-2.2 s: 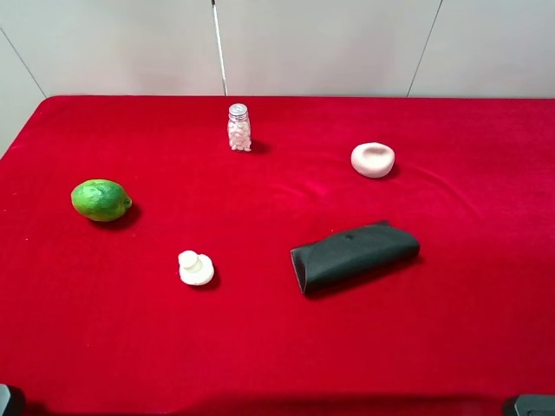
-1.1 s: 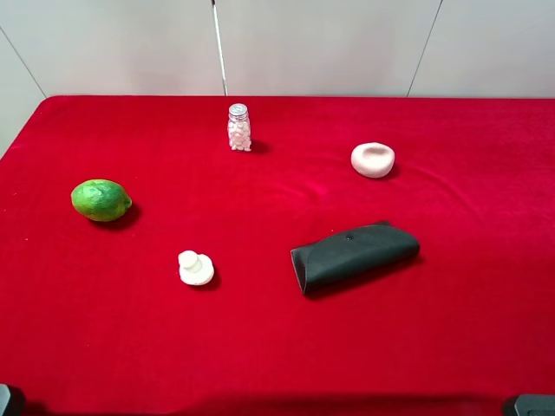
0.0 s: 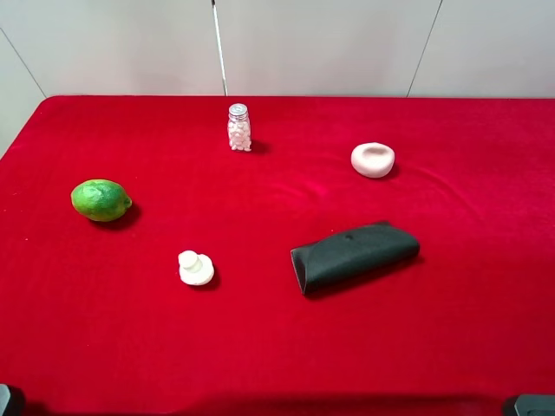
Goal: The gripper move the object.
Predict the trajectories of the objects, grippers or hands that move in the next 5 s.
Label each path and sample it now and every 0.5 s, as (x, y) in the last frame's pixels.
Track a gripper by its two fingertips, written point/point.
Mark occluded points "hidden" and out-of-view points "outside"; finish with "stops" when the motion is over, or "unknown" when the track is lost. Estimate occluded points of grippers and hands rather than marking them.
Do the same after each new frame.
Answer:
black robot gripper: outside outside outside outside outside outside outside (16, 219)/(11, 138) (47, 219)/(48, 138) (86, 220)/(96, 146) (96, 228)/(111, 154)

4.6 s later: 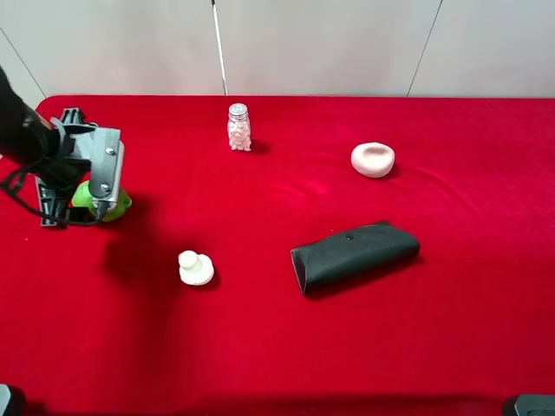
green lime: (101, 200) (100, 202) (99, 204) (99, 205) (98, 206) (98, 206) (98, 206) (98, 211) (98, 214) stops
black robot gripper: (95, 220)/(108, 147) (97, 231)/(112, 157) (98, 241)/(116, 166) (99, 245)/(118, 170) (99, 246)/(118, 171) (99, 247)/(118, 172) (99, 247)/(118, 172) (101, 241)/(115, 184) (102, 236)/(113, 193) stops

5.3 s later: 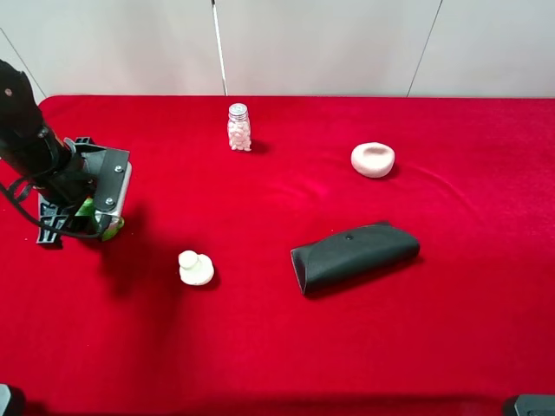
green lime: (96, 218) (102, 197) (151, 162) (212, 157) (287, 171) (307, 187) (306, 196) stops
black robot gripper: (99, 239)/(111, 197) (103, 220)/(116, 177) (152, 186)/(166, 141) (207, 180)/(224, 137) (280, 193)/(297, 152) (302, 208)/(318, 168) (300, 218)/(317, 178) (302, 219)/(318, 179) (302, 219)/(318, 179) (301, 221)/(319, 178) (297, 228)/(320, 172)

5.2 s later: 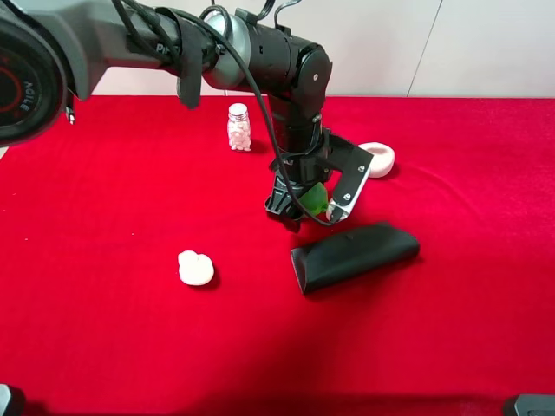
black robot gripper: (296, 231)/(321, 169) (297, 229)/(322, 167) (299, 208)/(323, 149) (278, 174)/(297, 111) (240, 140)/(253, 69) (185, 157)/(194, 77) (111, 217)/(115, 124) (53, 285)/(47, 184) (43, 335)/(28, 238) (55, 352)/(36, 256) (50, 357)/(32, 262)

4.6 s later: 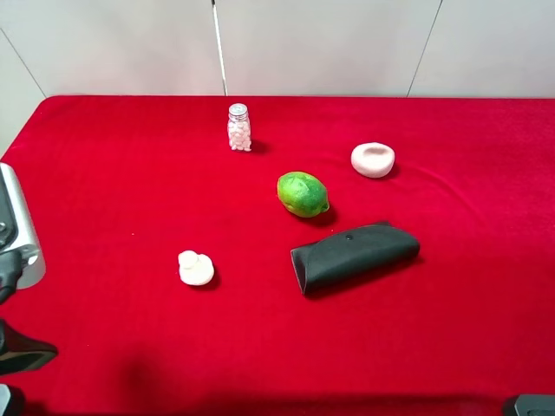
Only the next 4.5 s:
black robot gripper: (55, 353)/(36, 257) (48, 359)/(31, 264) (41, 364)/(26, 271) (34, 347)/(17, 250) (27, 322)/(7, 219) outside outside outside outside outside

